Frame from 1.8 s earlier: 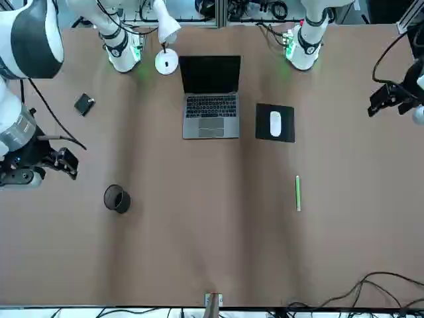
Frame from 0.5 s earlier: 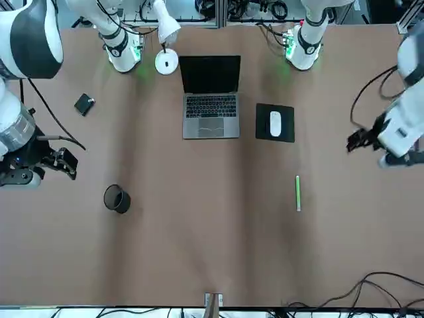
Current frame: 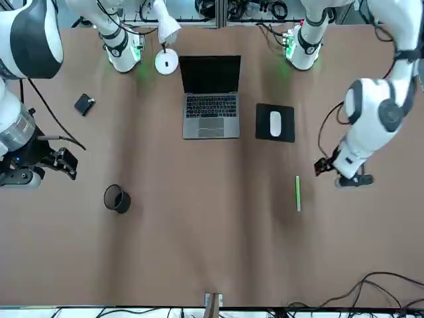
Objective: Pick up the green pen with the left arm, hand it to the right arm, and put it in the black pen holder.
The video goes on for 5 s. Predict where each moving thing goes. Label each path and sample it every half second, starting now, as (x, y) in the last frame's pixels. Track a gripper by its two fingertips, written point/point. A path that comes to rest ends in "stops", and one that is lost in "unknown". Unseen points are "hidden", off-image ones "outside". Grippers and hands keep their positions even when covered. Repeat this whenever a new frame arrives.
green pen: (298, 193) (298, 193) (299, 194) (299, 194) (299, 194) (303, 206) (303, 213) (285, 201) (261, 180) (233, 149) (210, 123)
right gripper: (317, 176)/(315, 169) (299, 182)/(295, 178) (300, 181)/(295, 178) (300, 181)/(295, 179) (301, 181)/(295, 180) (305, 191)/(300, 191) (308, 199)/(303, 197) (296, 192)/(291, 188) (275, 175)/(273, 169) (249, 148)/(247, 142) (226, 125)/(225, 118)

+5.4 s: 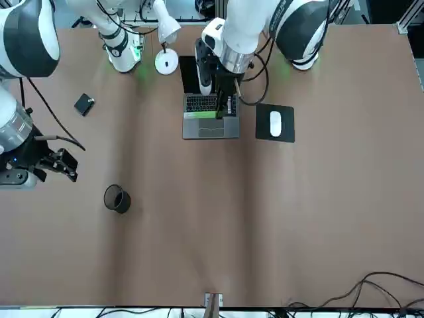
green pen: (203, 115) (199, 116) (195, 129) (191, 133) (187, 136) (184, 138) (182, 139) stops
left gripper: (74, 182)/(77, 176) (104, 179)/(109, 173) (142, 166)/(152, 162) (157, 158)/(168, 155) (164, 155)/(175, 152) (165, 153)/(176, 150) (166, 152)/(176, 148) (165, 150)/(175, 147) (164, 150)/(175, 146) (163, 149)/(173, 145) (161, 151)/(171, 147)
right gripper: (219, 118)/(219, 111) (216, 120)/(216, 113) (212, 131)/(211, 125) (207, 135)/(206, 129) (203, 138)/(202, 132) (199, 139)/(199, 133) (198, 140)/(197, 134) (197, 140)/(196, 134) (196, 140)/(195, 134) (198, 140)/(198, 133) (205, 144)/(209, 138)

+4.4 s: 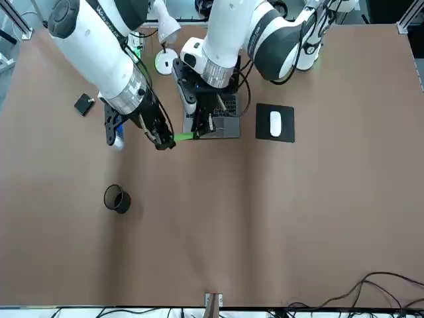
green pen: (180, 137) (180, 138) (179, 139) (164, 146) (127, 160) (112, 176) (109, 191) (100, 204) (103, 207) (107, 206) (111, 203)
left gripper: (163, 149)/(174, 145) (161, 150)/(171, 146) (159, 152)/(169, 148) (146, 159)/(154, 155) (117, 175)/(121, 170) (105, 190)/(109, 186) (102, 203)/(106, 200) (93, 214)/(99, 212) (97, 215)/(102, 213) (100, 215)/(106, 213) (105, 213)/(110, 211)
right gripper: (196, 139)/(195, 133) (203, 143)/(206, 137) (211, 147)/(217, 141) (237, 152)/(247, 146) (291, 157)/(303, 153) (310, 133)/(314, 125) (330, 132)/(329, 123) (347, 123)/(346, 116) (349, 113)/(348, 107) (350, 117)/(349, 111) (347, 125)/(346, 119)

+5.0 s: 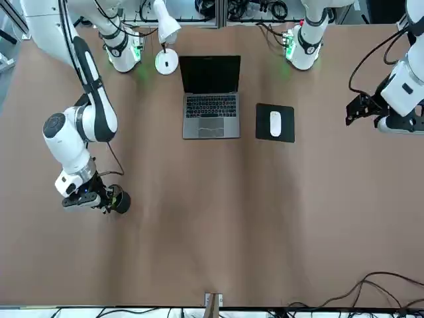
left gripper: (105, 213)/(110, 211) (108, 213)/(112, 205) (111, 213)/(115, 198) (87, 195)/(90, 186) (56, 167)/(59, 160) (41, 155)/(45, 148) (38, 153)/(41, 146) (37, 153)/(40, 147) (36, 154)/(39, 147) (34, 155)/(37, 148) (32, 156)/(35, 149)
right gripper: (347, 125)/(346, 119) (346, 125)/(345, 118) (345, 125)/(344, 118) (345, 126)/(343, 119) (344, 127)/(343, 120) (342, 131)/(341, 125) stops

